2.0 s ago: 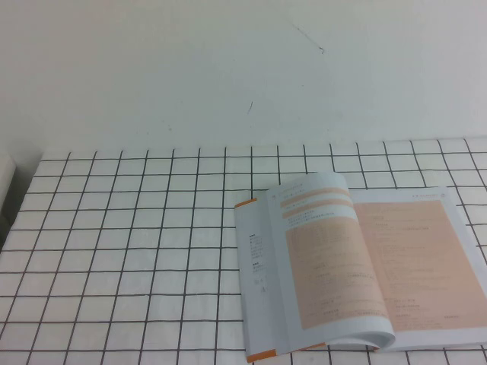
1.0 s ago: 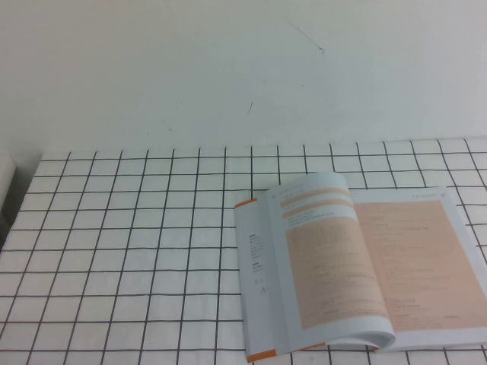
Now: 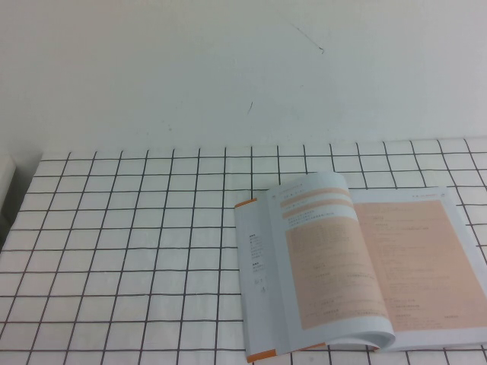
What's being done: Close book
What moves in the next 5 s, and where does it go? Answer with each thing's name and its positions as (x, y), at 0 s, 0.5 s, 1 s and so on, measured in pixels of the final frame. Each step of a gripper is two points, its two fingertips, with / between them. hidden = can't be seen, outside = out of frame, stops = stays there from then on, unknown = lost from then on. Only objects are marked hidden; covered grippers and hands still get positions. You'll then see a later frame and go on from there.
left gripper: outside outside outside outside outside (88, 301)/(85, 313) (139, 296)/(138, 307) (193, 297)/(193, 308) (233, 290)/(232, 301) (228, 285)/(228, 295) (232, 283)/(232, 294)
right gripper: outside outside outside outside outside outside (438, 274)/(442, 284) (431, 296)/(436, 306) (429, 301)/(433, 311) (423, 301)/(427, 312) (418, 299)/(423, 309)

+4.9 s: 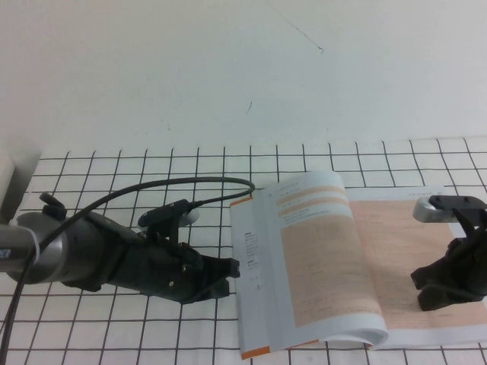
white and orange book: (354, 265) (352, 265) (352, 265) (352, 264) (352, 264) (355, 263) (365, 260) (360, 253) (354, 260) (354, 260) (369, 259)
left gripper: (228, 284)/(228, 294) (242, 281)/(241, 291) (232, 280)/(230, 290) (233, 277)/(230, 287) (233, 275)/(230, 283) (244, 270)/(241, 279) (276, 257)/(274, 267) (334, 220)/(332, 230) (261, 219)/(255, 227) (247, 264)/(242, 272) (278, 268)/(274, 277)

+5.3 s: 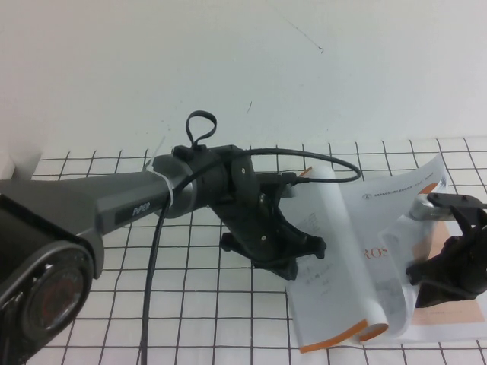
white and orange book: (378, 259) (394, 253) (408, 251) (411, 260) stops
left gripper: (297, 270)/(294, 279) (354, 236)/(350, 245) (414, 196)/(410, 206) (485, 137)/(485, 148) outside (239, 223)/(234, 240) (226, 236)/(221, 252) (176, 223)/(172, 235) (78, 187)/(77, 203) outside outside
right gripper: (414, 297)/(417, 307) (424, 264)/(427, 275) (432, 239)/(435, 249) outside outside outside outside outside outside outside outside

